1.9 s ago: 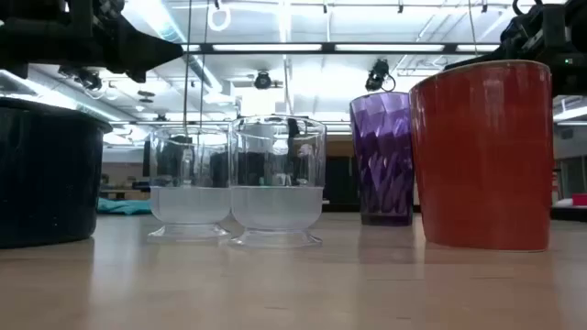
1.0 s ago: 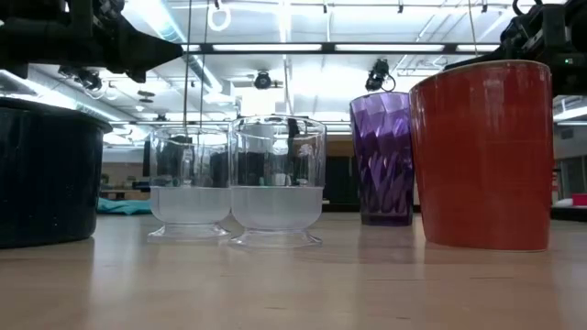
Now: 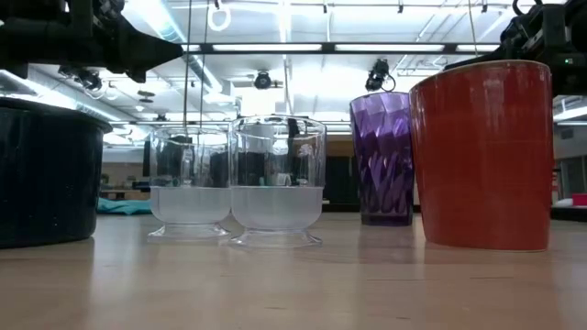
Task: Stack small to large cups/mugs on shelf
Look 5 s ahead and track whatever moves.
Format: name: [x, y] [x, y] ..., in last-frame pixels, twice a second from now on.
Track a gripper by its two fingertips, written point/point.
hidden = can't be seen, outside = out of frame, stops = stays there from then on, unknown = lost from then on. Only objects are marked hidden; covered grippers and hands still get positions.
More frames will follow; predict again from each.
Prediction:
robot's right gripper: [443, 72]/[442, 75] [443, 72]/[442, 75] [443, 69]/[442, 72] [445, 54]/[443, 58] [423, 66]/[422, 70] [398, 82]/[398, 89] [371, 85]/[371, 94] [352, 84]/[352, 93] [345, 73]/[349, 84] [341, 82]/[345, 93] [341, 82]/[346, 94]

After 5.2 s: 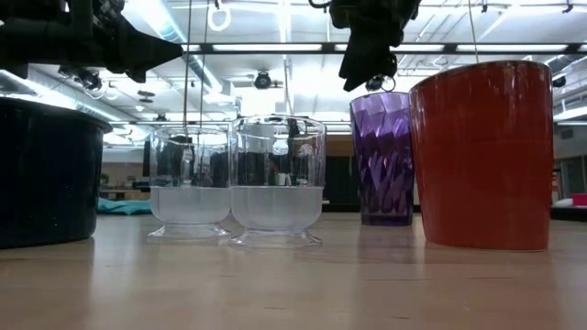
purple faceted tumbler: [384, 158] [384, 158] [384, 158] [384, 158] [384, 158] [385, 157] [383, 154] [373, 142] [362, 129] [351, 98] [340, 56]
robot's right gripper: [342, 77]/[347, 89] [338, 53]/[343, 66] [337, 63]/[342, 75] [356, 65]/[358, 75] [383, 87]/[382, 94] [402, 105]/[397, 110] [403, 116]/[398, 119] [397, 116]/[395, 118] [376, 102]/[376, 103] [335, 27]/[335, 27] outside

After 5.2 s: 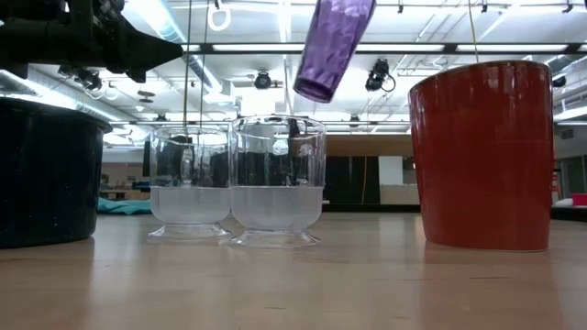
purple faceted tumbler: [336, 39] [354, 68] [360, 83] [366, 88] stops
robot's right gripper: outside [353, 32]/[354, 33] [358, 52]/[358, 52] [362, 56]/[362, 56] [366, 58]/[366, 59] [363, 58]/[364, 60] [355, 41]/[359, 46] [367, 17]/[371, 25] [403, 5]/[407, 15] [420, 56]/[424, 59] [415, 103]/[426, 98]

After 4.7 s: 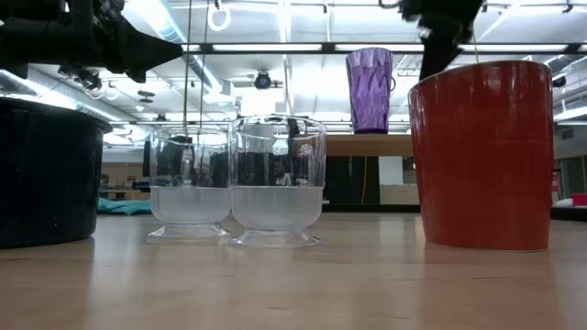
purple faceted tumbler: [370, 90] [370, 90] [370, 90] [363, 90] [353, 90] [344, 90] [340, 90] stops
robot's right gripper: [421, 86]/[428, 85] [409, 110]/[422, 107] [399, 120]/[414, 118] [383, 127]/[398, 125] [371, 127]/[386, 126] [362, 124]/[377, 124] [357, 118]/[372, 120] stops

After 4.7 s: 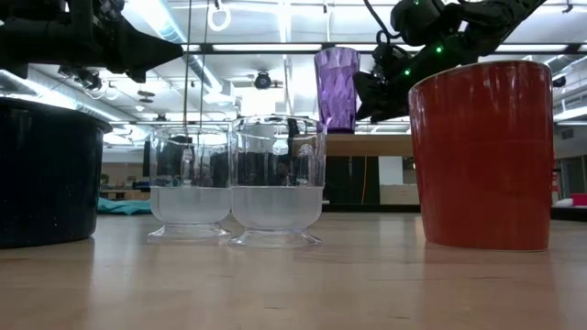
purple faceted tumbler: [338, 90] [338, 90] [334, 90] [329, 91] [324, 91] [320, 91] [316, 91] stops
robot's right gripper: [357, 118]/[371, 121] [356, 118]/[370, 121] [357, 117]/[371, 121] [352, 121]/[366, 125] [338, 117]/[353, 120] [335, 117]/[349, 120] [331, 117]/[344, 120] [328, 116]/[342, 120] [349, 98]/[361, 102] [360, 66]/[367, 78] [364, 43]/[368, 59]

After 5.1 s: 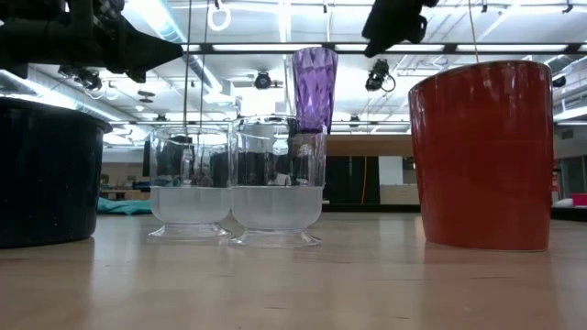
red ceramic mug: [482, 155] [482, 155] [482, 155] [470, 157] [449, 159] [431, 162] [419, 166] [407, 170] [396, 172] [397, 158] [391, 118]
robot's right gripper: [366, 37]/[368, 55] [405, 17]/[402, 49] [512, 18]/[479, 52] [567, 41]/[515, 70] [551, 93]/[505, 107] [454, 111]/[439, 114] [402, 124]/[398, 127] [381, 134]/[382, 137] [395, 136]/[392, 138] [414, 128]/[413, 128] [412, 72]/[411, 72]

